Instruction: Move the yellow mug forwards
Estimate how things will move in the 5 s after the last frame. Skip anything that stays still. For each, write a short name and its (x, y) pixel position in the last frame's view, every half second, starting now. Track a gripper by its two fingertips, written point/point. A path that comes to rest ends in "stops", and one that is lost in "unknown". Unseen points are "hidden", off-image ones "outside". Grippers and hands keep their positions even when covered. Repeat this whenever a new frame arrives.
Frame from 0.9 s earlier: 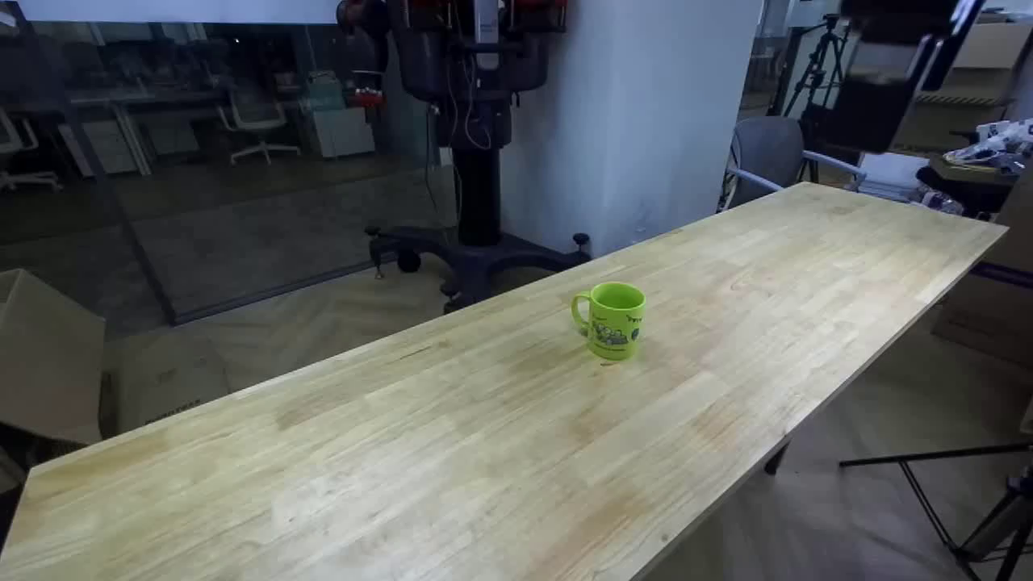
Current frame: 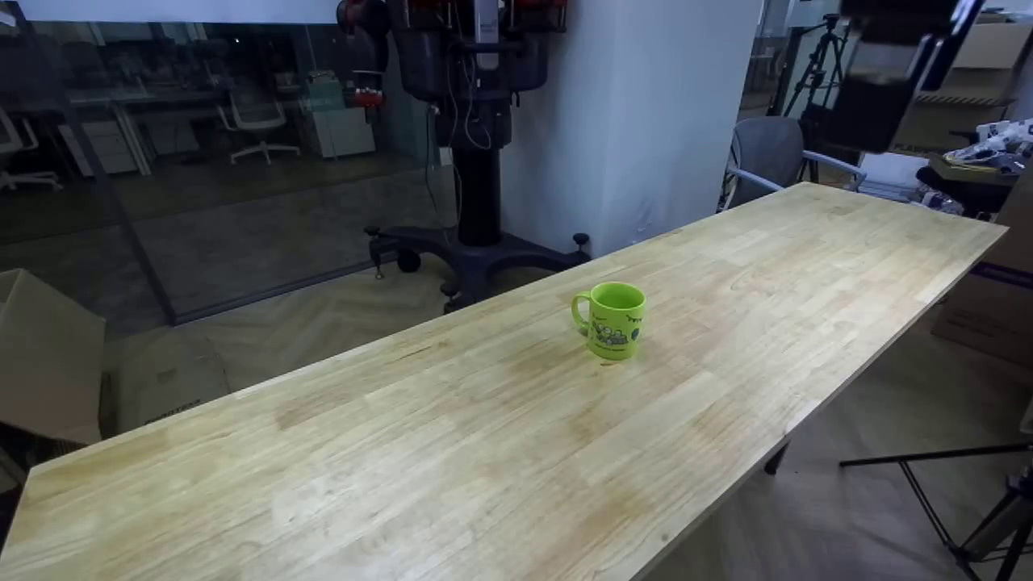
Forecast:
yellow-green printed mug: (612, 320) (612, 320) (612, 320) (612, 320) (612, 320) (612, 320) (612, 320) (612, 320) (596, 319) (580, 318) (576, 317)
black robot gripper: (852, 147)/(872, 139) (750, 175)/(766, 175) (747, 236)/(772, 207) (730, 254)/(764, 219) (705, 257)/(742, 224) (688, 262)/(726, 229) (655, 276)/(699, 250) (611, 302)/(658, 288) (602, 301)/(638, 293) (595, 299)/(620, 295) (595, 297)/(606, 294)

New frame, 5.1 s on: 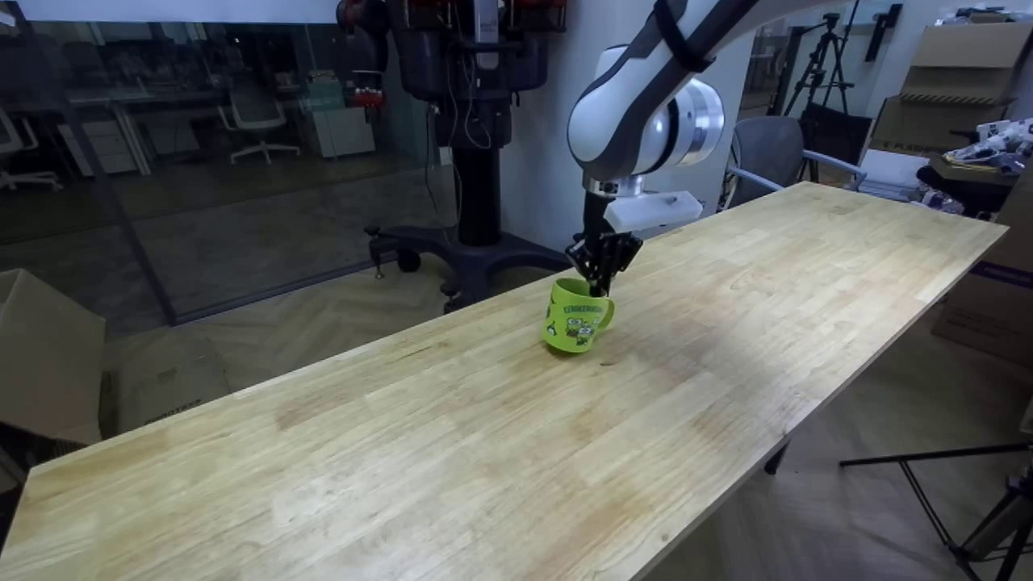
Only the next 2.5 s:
yellow-green printed mug: (576, 316) (575, 325) (631, 349) (671, 364) (681, 369) (686, 373)
black robot gripper: (596, 297)/(604, 294) (590, 300)/(598, 297) (643, 317)/(651, 312) (686, 334)/(694, 329) (695, 325)/(718, 319) (695, 309)/(739, 303)

